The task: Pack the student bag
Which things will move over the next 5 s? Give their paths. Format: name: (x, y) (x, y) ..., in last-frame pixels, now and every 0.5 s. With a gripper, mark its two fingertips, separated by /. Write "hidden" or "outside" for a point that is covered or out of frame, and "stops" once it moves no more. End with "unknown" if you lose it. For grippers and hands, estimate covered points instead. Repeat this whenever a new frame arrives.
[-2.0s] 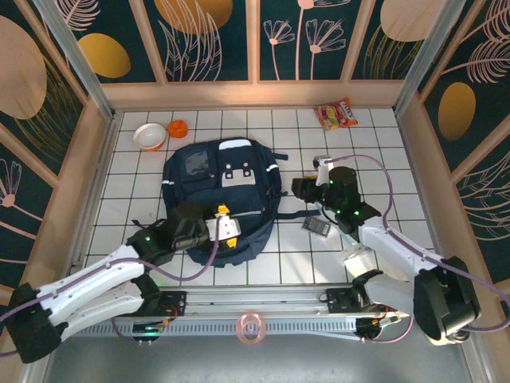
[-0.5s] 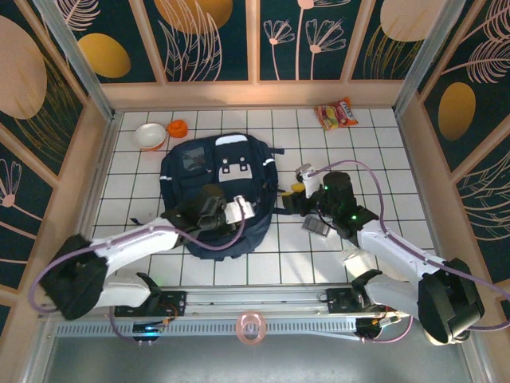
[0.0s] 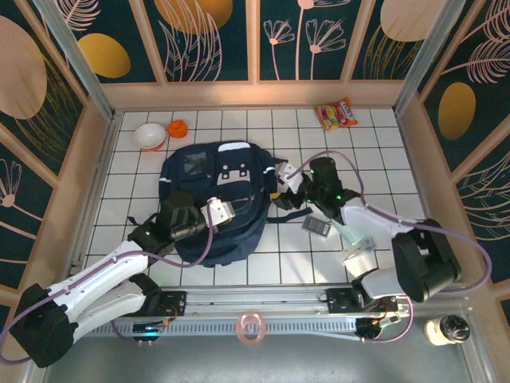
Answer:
navy blue backpack: (218, 202) (217, 203) (216, 203) (216, 197) (217, 189) (223, 171) (223, 175) (224, 177) stops
robot's left gripper: (230, 211)/(230, 211) (230, 212)/(230, 212) (230, 212)/(230, 212) (231, 206)/(231, 206) (237, 183)/(237, 183) (249, 158)/(249, 158) (248, 163)/(248, 163) (250, 164)/(250, 164) (249, 163)/(249, 163) (248, 155)/(248, 155) (252, 150)/(252, 150)
robot's right gripper: (271, 195)/(280, 180) (264, 201)/(265, 185) (263, 197)/(264, 192) (265, 193)/(265, 193) (257, 203)/(257, 203) (258, 206)/(258, 206) (274, 194)/(283, 182) (265, 188)/(271, 180) (266, 182)/(266, 182) (249, 198)/(249, 198) (244, 202)/(257, 197)

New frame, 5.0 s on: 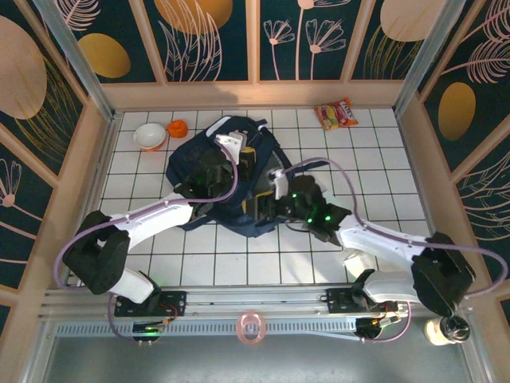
robot's left gripper: (252, 150)/(252, 150) (254, 156)/(254, 156) (249, 154)/(258, 160) (217, 197)/(229, 200) (223, 212)/(235, 213) (229, 206)/(234, 206) (229, 206)/(236, 206) (233, 208)/(233, 208) (215, 208)/(215, 208) (226, 211)/(236, 213) (236, 207)/(243, 209)
robot's right gripper: (244, 203)/(256, 198) (262, 175)/(271, 180) (259, 171)/(259, 171) (251, 157)/(251, 157) (243, 159)/(243, 159) (242, 157)/(242, 157) (242, 157)/(242, 158) (242, 157)/(242, 157) (249, 156)/(249, 156) (248, 155)/(248, 156) (247, 151)/(247, 152)

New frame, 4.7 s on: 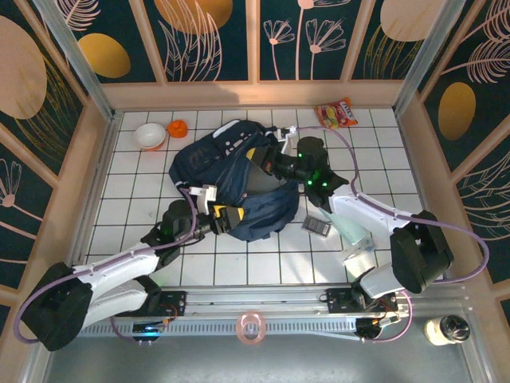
navy blue backpack: (236, 180) (236, 180) (236, 180) (235, 180) (232, 179) (237, 180) (236, 180) (235, 180) (234, 180) (233, 180) (243, 188)
robot's left gripper: (233, 208)/(242, 210) (237, 207)/(243, 209) (235, 206)/(241, 208) (233, 203)/(233, 203) (214, 201)/(214, 201) (225, 209)/(233, 210) (229, 204)/(238, 205) (229, 202)/(237, 203) (234, 202)/(238, 202) (226, 200)/(226, 200) (198, 198)/(198, 198)
robot's right gripper: (248, 154)/(248, 155) (247, 151)/(247, 151) (246, 151)/(247, 151) (247, 151)/(247, 151) (248, 153)/(248, 153) (249, 153)/(249, 153) (245, 167)/(250, 172) (241, 174)/(241, 174) (239, 173)/(239, 173) (242, 171)/(242, 171) (252, 159)/(252, 159)

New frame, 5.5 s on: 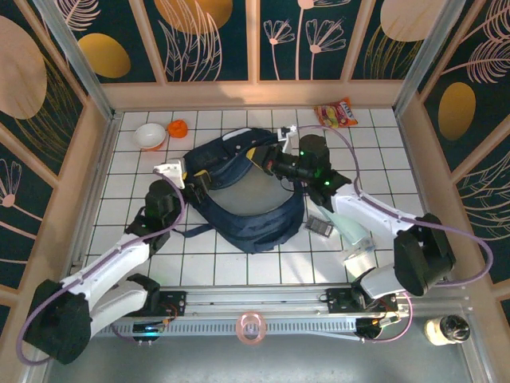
navy blue backpack: (244, 189) (226, 188) (226, 188) (227, 188) (227, 188) (227, 188) (229, 188) (231, 189) stops
mint green pencil case: (340, 219) (340, 219) (340, 219) (340, 219) (340, 218) (336, 216) (302, 205) (268, 195) (241, 190) (238, 190) (233, 181)
robot's left gripper: (187, 172)/(205, 172) (200, 161)/(224, 183) (207, 162)/(208, 163) (206, 160)/(208, 161) (208, 161)/(209, 162) (209, 162)/(211, 163) (210, 160)/(211, 161) (214, 161)/(215, 162) stops
robot's right gripper: (247, 155)/(248, 155) (222, 162)/(223, 162) (237, 160)/(246, 164) (318, 191)/(346, 189) (321, 212)/(346, 206) (327, 206)/(343, 203) (269, 179)/(280, 163) (242, 204)/(238, 185) (239, 200)/(238, 174) (242, 198)/(247, 192) (242, 200)/(247, 198)

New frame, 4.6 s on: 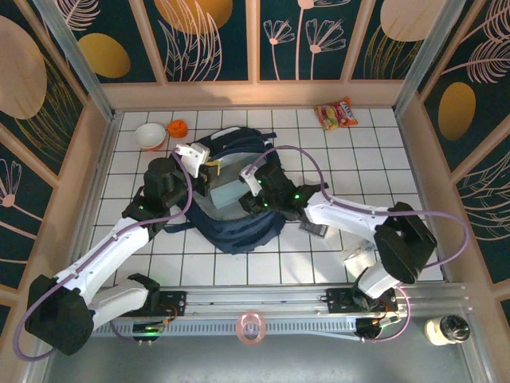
mint green pencil case: (238, 190) (231, 178) (225, 168) stops
small clear plastic stationery pack: (358, 251) (358, 251) (358, 251) (358, 251) (358, 251) (358, 251) (358, 251) (358, 238) (335, 210) (298, 184) (269, 189)
robot's right gripper: (242, 200)/(248, 196) (238, 191)/(242, 189) (234, 179)/(241, 177) (286, 200)/(299, 205) (340, 217)/(352, 234) (354, 233)/(365, 255) (349, 242)/(358, 263) (352, 241)/(358, 253) (337, 203)/(343, 213) (293, 175)/(302, 180) (267, 181)/(275, 188)

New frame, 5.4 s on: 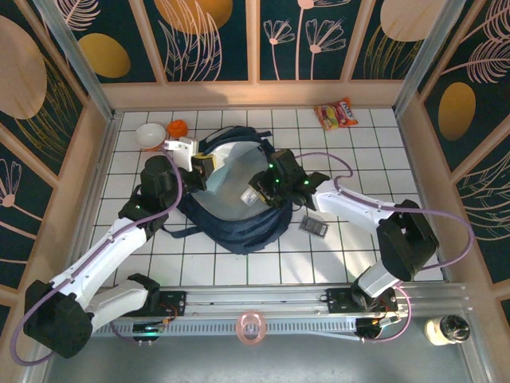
navy blue backpack: (235, 190) (234, 190) (234, 190) (234, 190) (234, 190) (233, 191) (236, 188) (239, 184) (242, 181) stops
small clear plastic stationery pack: (255, 191) (248, 194) (241, 192) hidden hidden hidden hidden hidden hidden hidden (249, 188)
robot's left gripper: (210, 155)/(211, 156) (213, 151)/(214, 152) (213, 151)/(214, 151) (216, 152)/(217, 153) (226, 165)/(228, 167) (202, 156)/(223, 169) (178, 172)/(200, 170) (179, 173)/(200, 176) (192, 187)/(203, 203) (200, 188)/(207, 203) (210, 194)/(212, 199)
robot's right gripper: (252, 186)/(259, 194) (244, 188)/(251, 197) (237, 179)/(252, 197) (250, 161)/(266, 177) (279, 157)/(293, 167) (259, 185)/(271, 170) (247, 225)/(246, 207) (255, 191)/(255, 191) (260, 181)/(260, 181) (261, 179)/(261, 178) (262, 174)/(262, 174)

